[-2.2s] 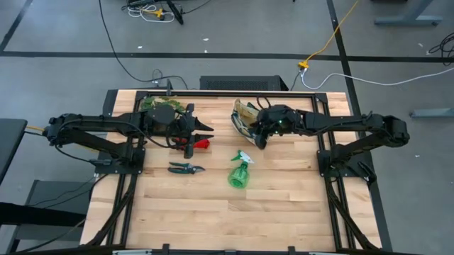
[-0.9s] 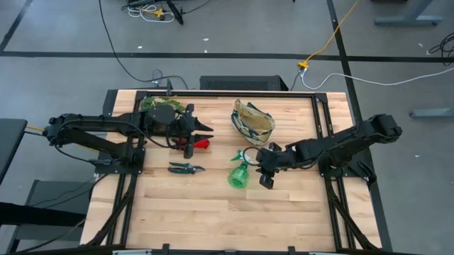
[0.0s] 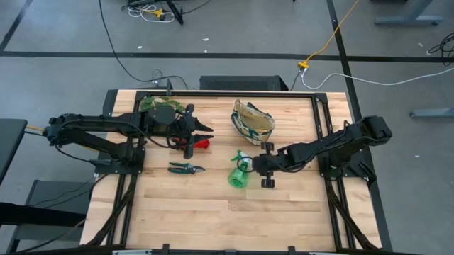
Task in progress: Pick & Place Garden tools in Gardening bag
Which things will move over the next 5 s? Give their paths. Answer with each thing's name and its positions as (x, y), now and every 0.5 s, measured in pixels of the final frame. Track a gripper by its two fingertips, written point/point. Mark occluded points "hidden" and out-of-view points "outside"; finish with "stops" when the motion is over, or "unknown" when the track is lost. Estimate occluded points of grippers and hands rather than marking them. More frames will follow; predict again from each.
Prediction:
green spray bottle: (240, 172) (240, 172) (239, 172) (239, 173) (233, 173) (231, 174) (231, 174) (231, 174) (232, 175) (232, 171) (233, 164)
robot's right gripper: (256, 169)/(256, 164) (251, 169)/(250, 165) (252, 170)/(247, 162) (248, 173)/(243, 164) (242, 177)/(237, 167) (240, 174)/(235, 165) (239, 176)/(235, 167) (238, 175)/(233, 165) (238, 176)/(234, 166) (237, 170)/(236, 165) (238, 165)/(237, 160)

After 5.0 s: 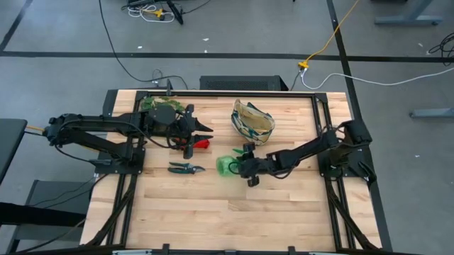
green spray bottle: (233, 164) (237, 152) (253, 137) (259, 128) (260, 124) (257, 122) (253, 121) (250, 120) stops
robot's right gripper: (238, 165)/(237, 160) (243, 156)/(243, 150) (262, 138)/(264, 132) (274, 131)/(276, 126) (276, 128)/(277, 123) (274, 129)/(275, 123) (266, 124)/(267, 118) (263, 127)/(264, 122) (255, 121)/(257, 116) stops

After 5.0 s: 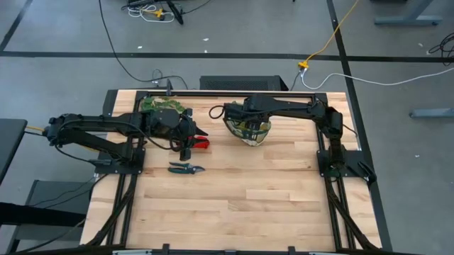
robot's right gripper: (253, 121)/(255, 114) (253, 122)/(256, 113) (255, 120)/(258, 110) (261, 113)/(265, 104) (266, 110)/(272, 101) (268, 109)/(274, 101) (266, 114)/(272, 107) (266, 118)/(272, 112) (268, 125)/(274, 118) (261, 123)/(266, 116) (255, 127)/(259, 120)

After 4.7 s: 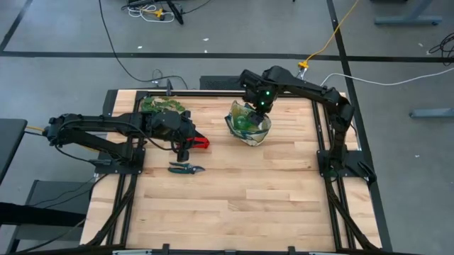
robot's left gripper: (204, 138)/(204, 143) (204, 138)/(204, 143) (204, 138)/(204, 143) (204, 138)/(203, 143) (203, 138)/(203, 143) (203, 138)/(203, 143) (201, 139)/(200, 144) (192, 134)/(192, 139) (192, 133)/(192, 138) (192, 132)/(192, 137) (194, 135)/(192, 143)
robot's right gripper: (255, 123)/(260, 117) (255, 127)/(258, 121) (253, 122)/(256, 116) (254, 120)/(256, 116) (256, 124)/(257, 122) (251, 119)/(252, 117) (240, 131)/(241, 129) (234, 148)/(234, 146) (234, 152)/(234, 149) (233, 153)/(233, 151) (233, 158)/(233, 156)

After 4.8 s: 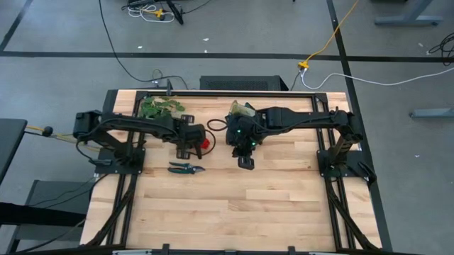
red and black gloves: (192, 142) (192, 142) (192, 142) (192, 142) (193, 138) (198, 127) (211, 118) (223, 117) (231, 115) (237, 113) (241, 112)
robot's left gripper: (192, 134)/(192, 140) (195, 138)/(194, 148) (195, 140)/(194, 149) (194, 142)/(194, 144) (194, 140)/(194, 141) (198, 127)/(198, 129) (212, 118)/(212, 119) (223, 116)/(223, 118) (231, 112)/(231, 113) (236, 110)/(236, 112) (241, 109)/(241, 110)
robot's right gripper: (233, 157)/(233, 155) (233, 158)/(233, 156) (233, 158)/(233, 156) (233, 159)/(233, 156) (239, 154)/(239, 152) (244, 151)/(244, 148) (245, 160)/(245, 157) stops

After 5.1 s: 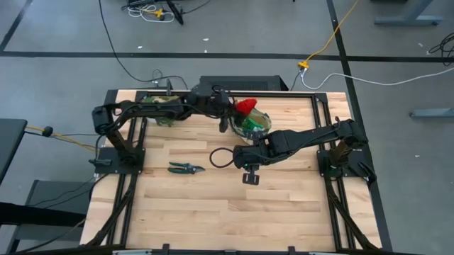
robot's left gripper: (242, 111)/(242, 112) (245, 111)/(245, 112) (244, 112)/(245, 113) (243, 105)/(244, 106) (248, 106)/(248, 107) (249, 108)/(249, 109) (240, 108)/(240, 109) (238, 115)/(238, 116) (238, 118)/(238, 119) stops

